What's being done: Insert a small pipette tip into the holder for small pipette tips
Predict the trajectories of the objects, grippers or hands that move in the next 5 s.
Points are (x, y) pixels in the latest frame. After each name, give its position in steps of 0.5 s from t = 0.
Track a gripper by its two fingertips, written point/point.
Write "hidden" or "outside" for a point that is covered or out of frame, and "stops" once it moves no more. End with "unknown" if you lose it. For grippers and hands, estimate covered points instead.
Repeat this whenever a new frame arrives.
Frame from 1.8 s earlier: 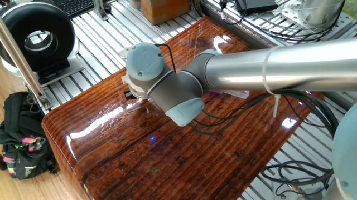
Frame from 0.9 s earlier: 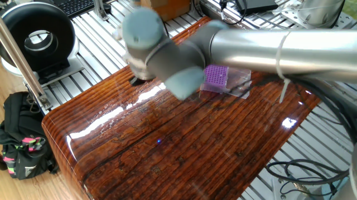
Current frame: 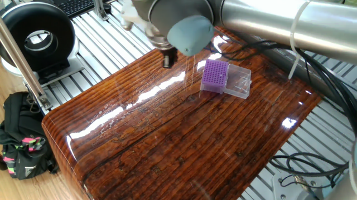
gripper: (175, 60)/(175, 60) (188, 51)/(187, 51) (192, 47)/(192, 47) (199, 46)/(199, 46) (203, 49)/(203, 48) (207, 52)/(207, 52) (210, 53)/(210, 53) (210, 51)/(210, 51) (212, 49)/(212, 49) (212, 52)/(212, 52) (211, 55)/(211, 54)

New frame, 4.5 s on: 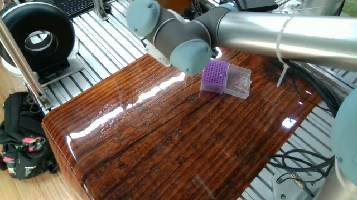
gripper: (210, 51)/(210, 51) (212, 49)/(212, 49) (212, 52)/(212, 52) (211, 55)/(211, 55) (212, 56)/(211, 55) (214, 58)/(213, 58) stops

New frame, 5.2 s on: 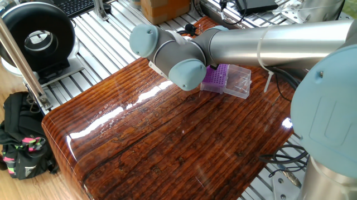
gripper: (213, 62)/(213, 62) (214, 64)/(211, 62) (215, 65)/(210, 62) (214, 64)/(209, 61) (213, 58)/(208, 54) (216, 52)/(210, 49) (219, 49)/(214, 46) (219, 50)/(216, 47) (220, 50)/(217, 46) (221, 57)/(221, 55) (211, 71)/(211, 71)

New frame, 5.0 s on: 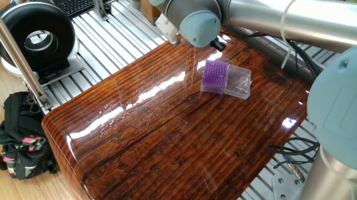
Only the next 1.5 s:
gripper: (212, 70)/(213, 70) (184, 77)/(184, 77) (164, 72)/(164, 72) (159, 69)/(159, 69)

